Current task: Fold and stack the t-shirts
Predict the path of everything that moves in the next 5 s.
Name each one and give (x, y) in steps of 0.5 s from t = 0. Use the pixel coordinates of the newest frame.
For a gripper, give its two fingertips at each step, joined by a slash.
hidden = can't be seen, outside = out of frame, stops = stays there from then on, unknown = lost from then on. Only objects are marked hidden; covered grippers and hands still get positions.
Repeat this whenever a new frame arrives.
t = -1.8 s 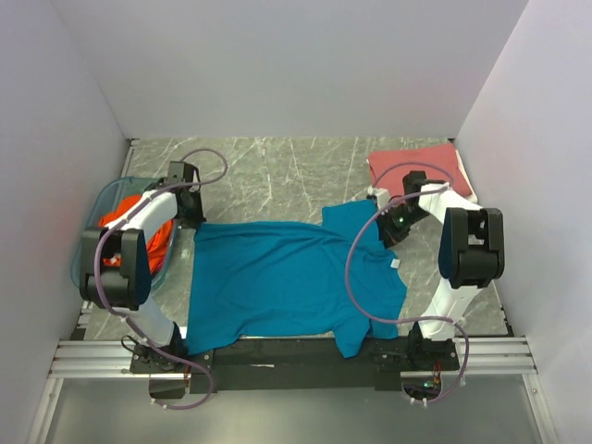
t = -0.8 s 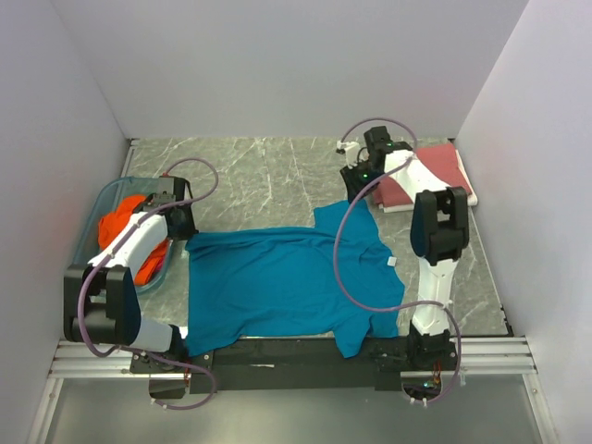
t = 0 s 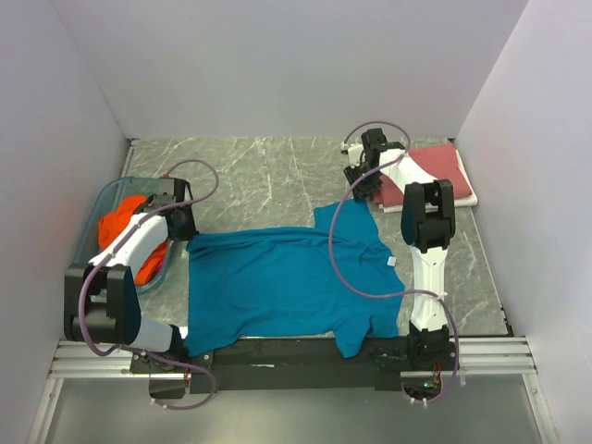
teal t-shirt: (294, 279) (294, 279) (294, 279) (294, 277) (288, 221) (321, 178) (335, 207) (315, 262) (299, 269) (295, 256) (294, 255)
robot's left gripper: (190, 238)/(190, 238) (190, 237)/(190, 237) (190, 237)/(190, 237) (190, 236)/(190, 236) (169, 175)/(169, 175) (107, 114)/(107, 114) (76, 115)/(76, 115) (184, 163)/(184, 163) (207, 190)/(207, 190) (198, 179)/(198, 179) (198, 179)/(198, 179)
robot's right gripper: (356, 201)/(363, 197) (358, 200)/(363, 197) (358, 202)/(362, 200) (360, 199)/(360, 199) (380, 130)/(380, 130) (495, 80)/(495, 80) outside (409, 122)/(409, 122) (356, 162)/(356, 162) (354, 149)/(354, 149) (355, 154)/(355, 154)

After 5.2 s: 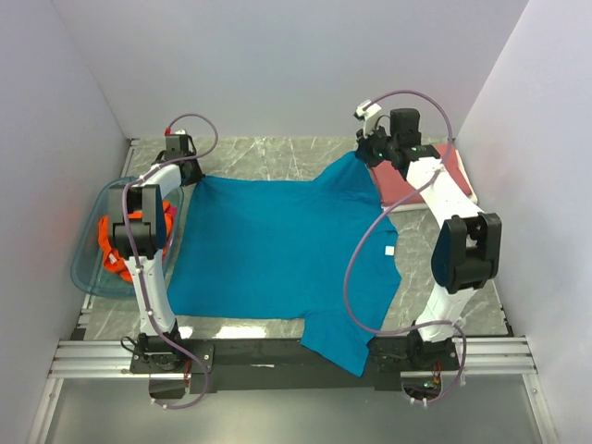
teal t-shirt: (293, 254) (292, 255) (291, 257) (290, 258) (290, 259) (290, 260) (289, 262) (289, 264) stops
robot's left gripper: (199, 179)/(199, 179) (199, 181)/(199, 181) (196, 179)/(196, 179) (195, 181)/(195, 181) (196, 182)/(196, 182) (194, 180)/(194, 180) (194, 185)/(194, 185) (195, 184)/(195, 184) (195, 189)/(195, 189) (195, 193)/(195, 193) (195, 196)/(195, 196)
robot's right gripper: (356, 155)/(356, 155) (356, 169)/(356, 169) (359, 176)/(359, 176) (360, 184)/(360, 184) (361, 191)/(361, 191) (362, 196)/(362, 196) (363, 204)/(363, 204) (363, 209)/(363, 209) (362, 212)/(362, 212) (362, 220)/(362, 220) (363, 225)/(363, 225)

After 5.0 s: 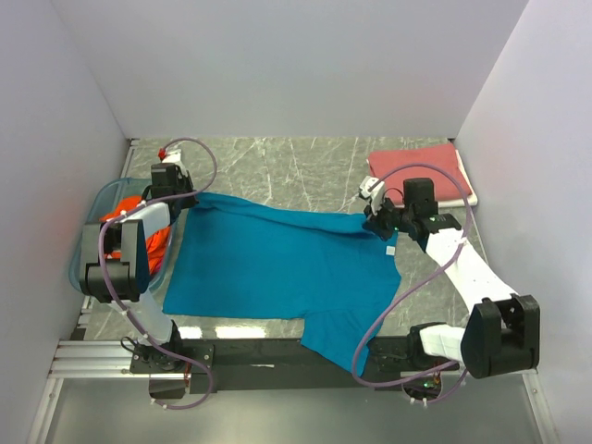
robot's left gripper: (195, 196)/(195, 196) (194, 199)/(194, 199) (194, 200)/(194, 200) (190, 207)/(197, 206) (188, 195)/(200, 194) (190, 197)/(201, 195) (195, 201)/(198, 201) (195, 202)/(195, 202) (191, 213)/(194, 212) (188, 205)/(188, 205) (194, 209)/(202, 208)

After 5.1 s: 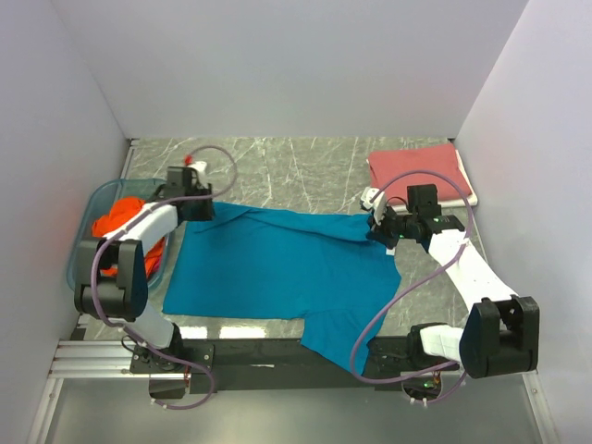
robot's left gripper: (206, 214)/(214, 214) (199, 226)/(207, 227) (196, 224)/(199, 224) (193, 233)/(199, 231) (192, 230)/(192, 230) (190, 230)/(190, 230) (189, 227)/(189, 227) (190, 226)/(191, 226) (189, 227)/(192, 226) (190, 228)/(190, 228) (183, 221)/(183, 221)

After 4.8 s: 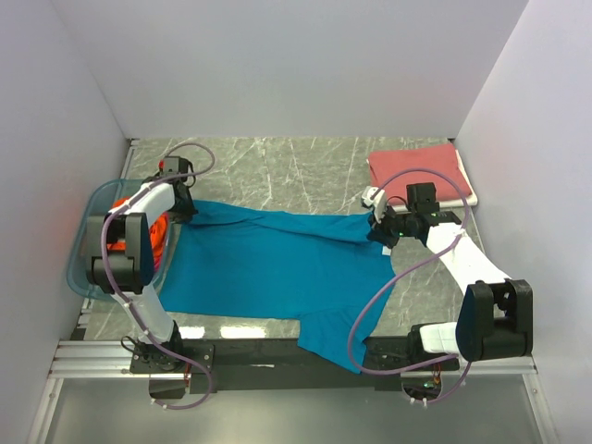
robot's left gripper: (186, 222)/(186, 222) (181, 221)/(181, 221) (180, 221)/(180, 221) (180, 221)/(180, 221) (180, 222)/(180, 222) (180, 213)/(191, 209) (176, 189)/(191, 184) (183, 214)/(197, 210) (185, 220)/(199, 217) stops
robot's right gripper: (367, 237)/(367, 237) (370, 237)/(370, 237) (371, 245)/(371, 245) (372, 255)/(372, 255) (372, 257)/(372, 257) (371, 257)/(371, 257) (368, 264)/(368, 264) (366, 267)/(366, 267) (364, 268)/(364, 268) (362, 272)/(362, 272) (356, 262)/(359, 248)

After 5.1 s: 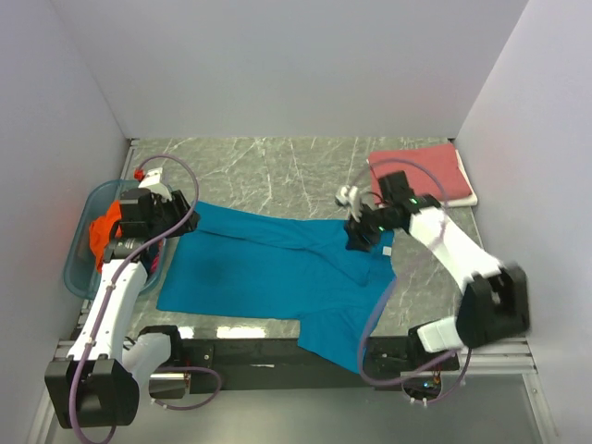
robot's right gripper: (346, 249)/(349, 238) (337, 252)/(343, 246) (337, 255)/(343, 250) (335, 256)/(335, 256) (314, 282)/(315, 279) (332, 248)/(335, 244) (382, 217)/(388, 217) (378, 219)/(385, 221) (383, 222)/(383, 222) (387, 228)/(388, 228) (396, 229)/(399, 229)

